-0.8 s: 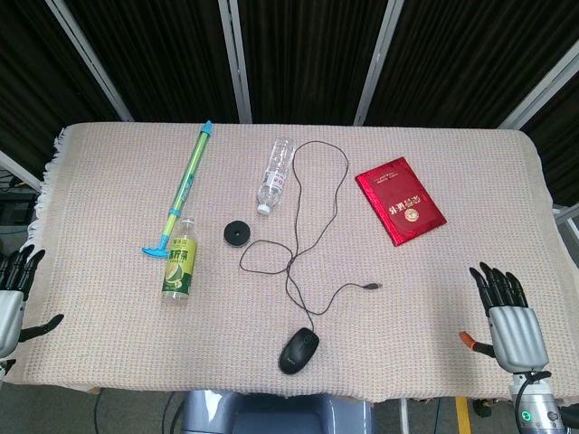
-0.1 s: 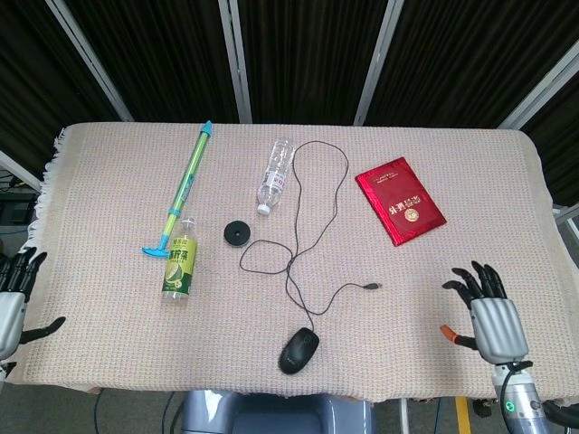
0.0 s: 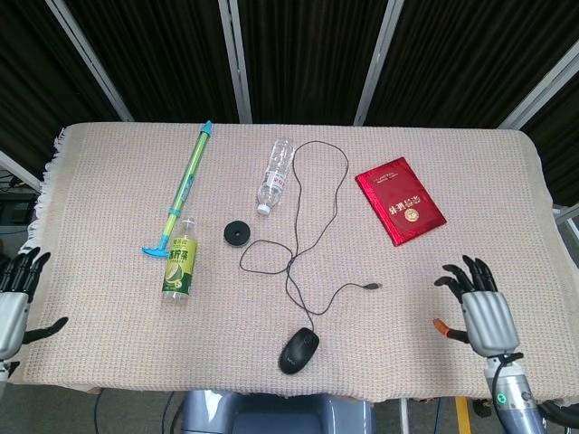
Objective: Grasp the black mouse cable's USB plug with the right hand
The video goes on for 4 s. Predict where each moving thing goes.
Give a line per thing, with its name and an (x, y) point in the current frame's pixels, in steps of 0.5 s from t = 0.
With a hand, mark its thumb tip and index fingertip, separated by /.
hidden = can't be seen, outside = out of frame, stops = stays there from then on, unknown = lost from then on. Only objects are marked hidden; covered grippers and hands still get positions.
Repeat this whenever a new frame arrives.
black USB plug of the mouse cable: (372, 287) (372, 287) (372, 287) (372, 287) (372, 287) (372, 284) (374, 276) (373, 276) (358, 283)
right hand: (434, 320)/(434, 284) (392, 305)/(392, 282) (368, 295)/(368, 280) (369, 294)/(369, 279) (368, 292)/(368, 281) (365, 287)/(366, 281) (368, 279)/(369, 273) (367, 277)/(368, 271) (350, 282)/(351, 278)

